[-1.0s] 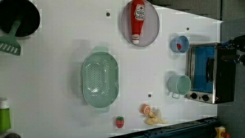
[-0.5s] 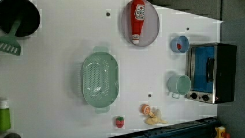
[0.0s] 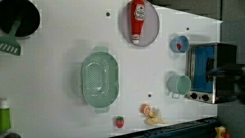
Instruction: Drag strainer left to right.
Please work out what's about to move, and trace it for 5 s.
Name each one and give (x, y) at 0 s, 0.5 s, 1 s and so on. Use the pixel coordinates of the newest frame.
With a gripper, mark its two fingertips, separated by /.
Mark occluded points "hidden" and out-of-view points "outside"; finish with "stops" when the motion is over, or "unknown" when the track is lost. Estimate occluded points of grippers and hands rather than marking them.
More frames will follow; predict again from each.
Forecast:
green oval strainer: (100, 80) (100, 80) (100, 80) (100, 80) (103, 78) (103, 78) (109, 75) (120, 74) (131, 75) (145, 76) (157, 75)
black robot gripper: (207, 73)/(221, 98) (133, 81)/(147, 100) (108, 72)/(115, 94) (97, 70)/(101, 89) (104, 70)/(107, 88) (103, 67)/(105, 86) (110, 66)/(111, 84) (123, 67)/(123, 84) (134, 67)/(134, 84) (146, 68)/(147, 83) (157, 68)/(158, 83)

